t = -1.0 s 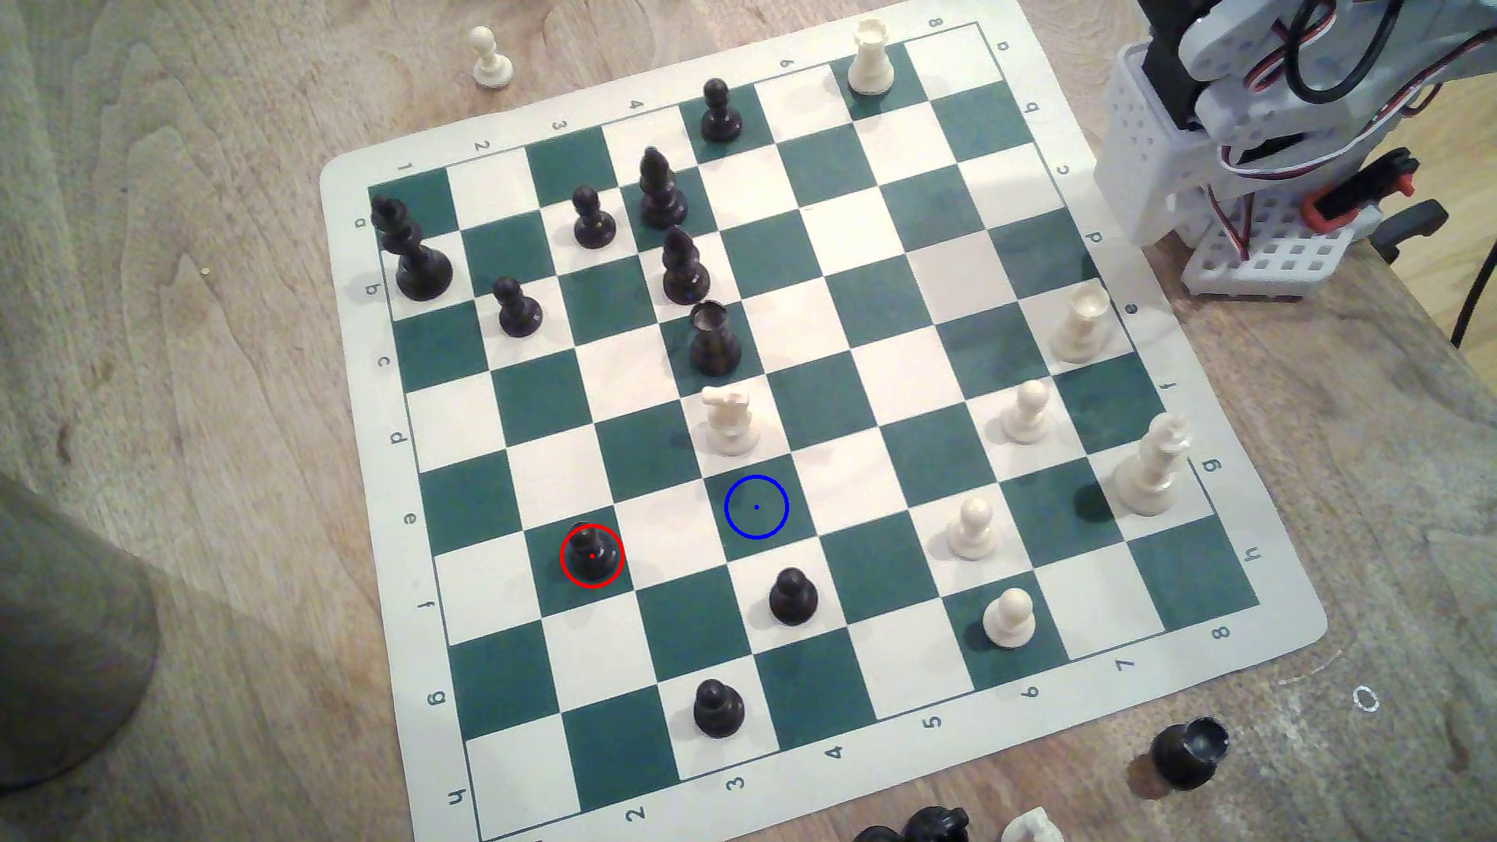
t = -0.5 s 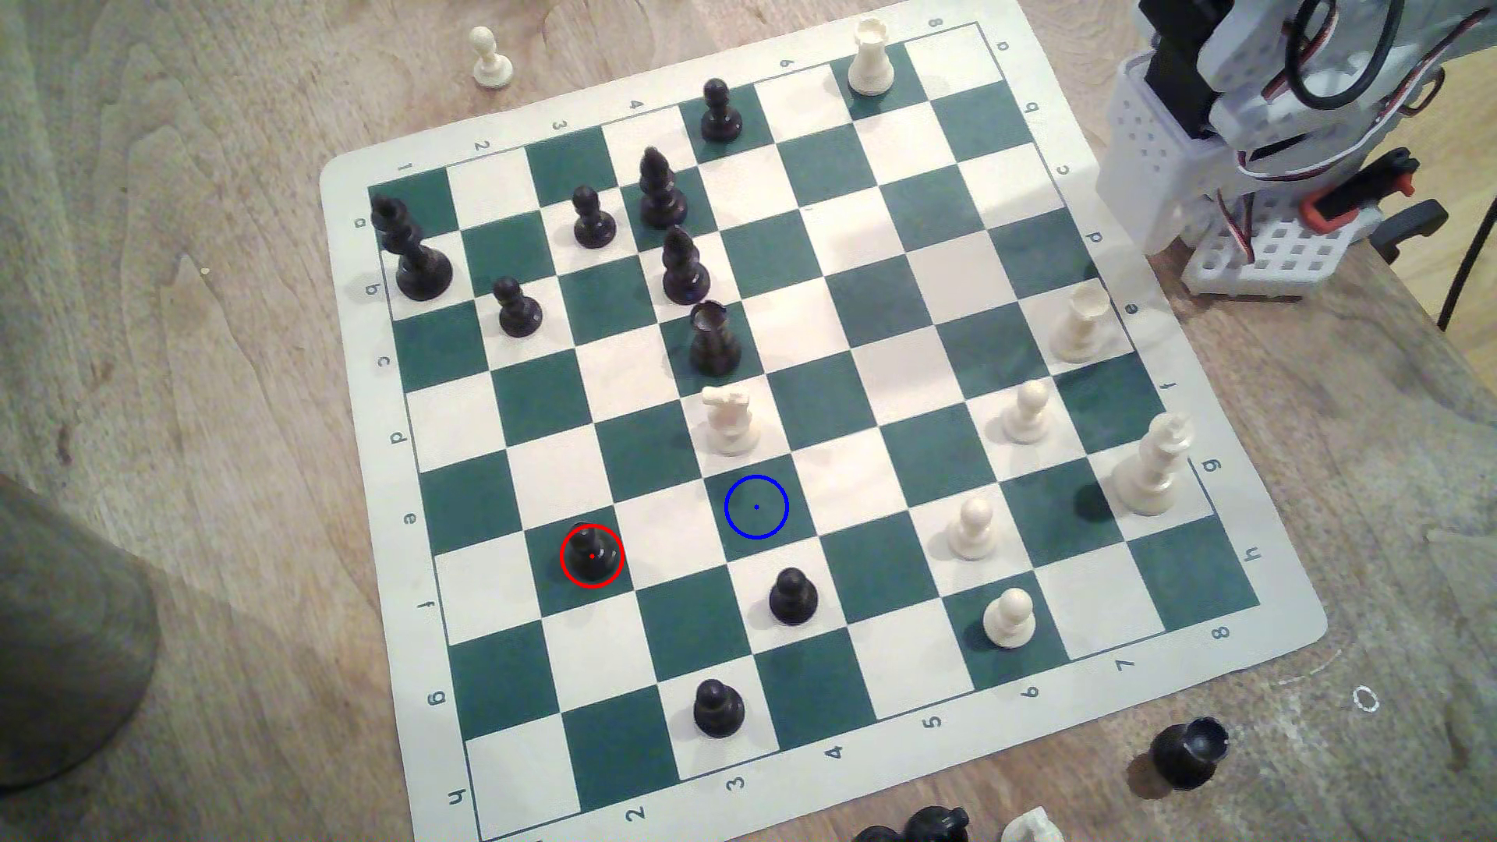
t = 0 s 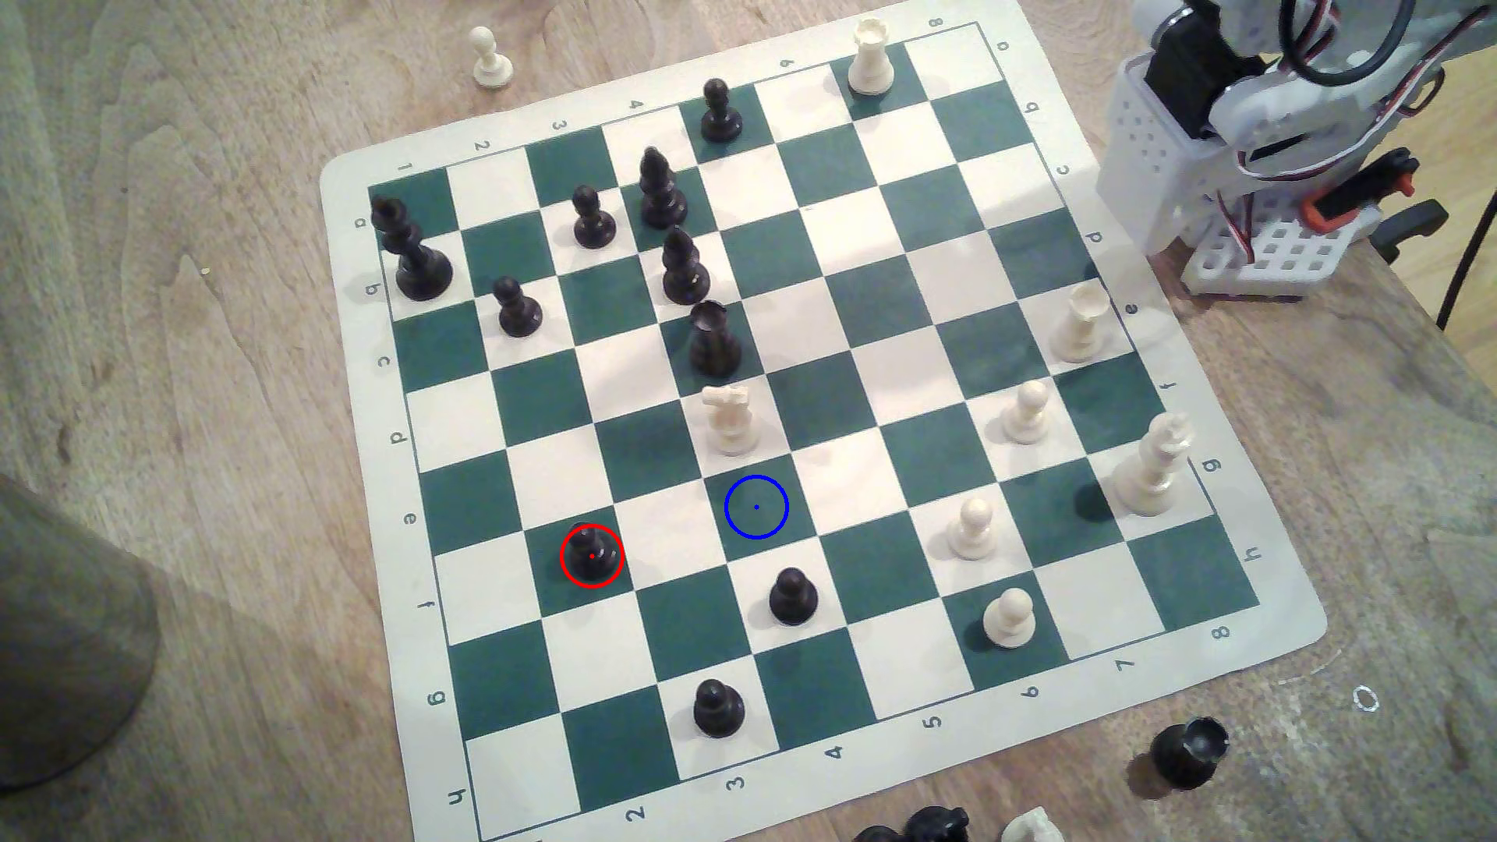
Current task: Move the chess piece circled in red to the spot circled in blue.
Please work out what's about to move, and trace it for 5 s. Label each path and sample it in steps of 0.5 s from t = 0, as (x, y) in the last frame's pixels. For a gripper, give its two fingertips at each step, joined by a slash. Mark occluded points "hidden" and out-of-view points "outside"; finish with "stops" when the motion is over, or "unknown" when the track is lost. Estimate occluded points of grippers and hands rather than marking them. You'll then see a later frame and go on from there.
white gripper with red fingertips: outside outside outside outside (630, 430)/(642, 497) (642, 485)/(654, 577) (632, 515)/(645, 606) (599, 518)/(613, 600) (577, 521)/(589, 603) (566, 519)/(580, 566) (566, 519)/(580, 566)

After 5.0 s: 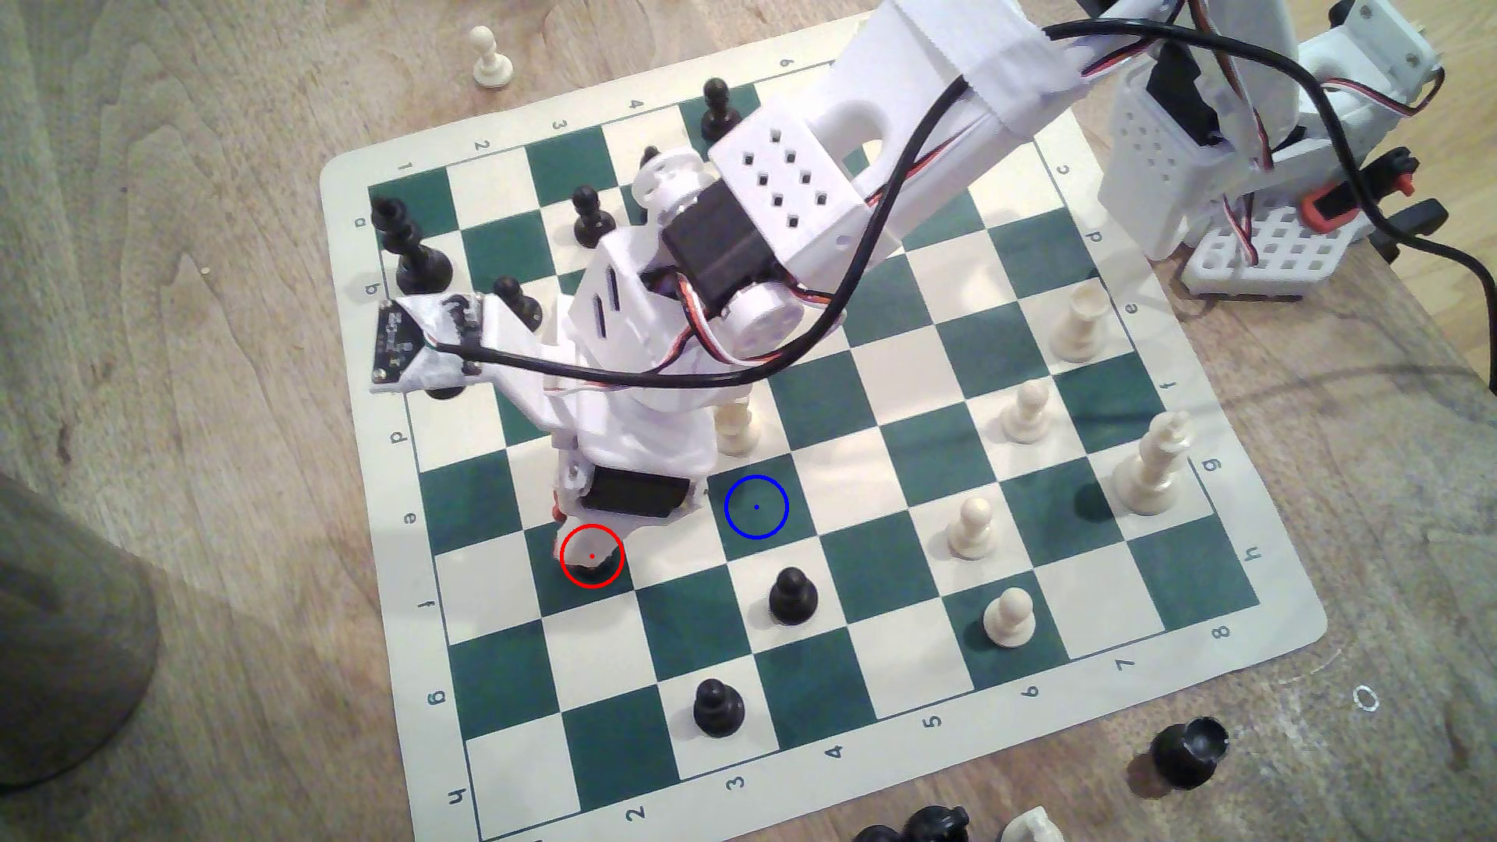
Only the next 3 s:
black pawn: (589, 554) (629, 489) (730, 476) (752, 500) stops
white gripper with red fingertips: (566, 519)/(580, 566) (608, 447)/(622, 496) (710, 439)/(724, 490) (734, 467)/(747, 515) stops

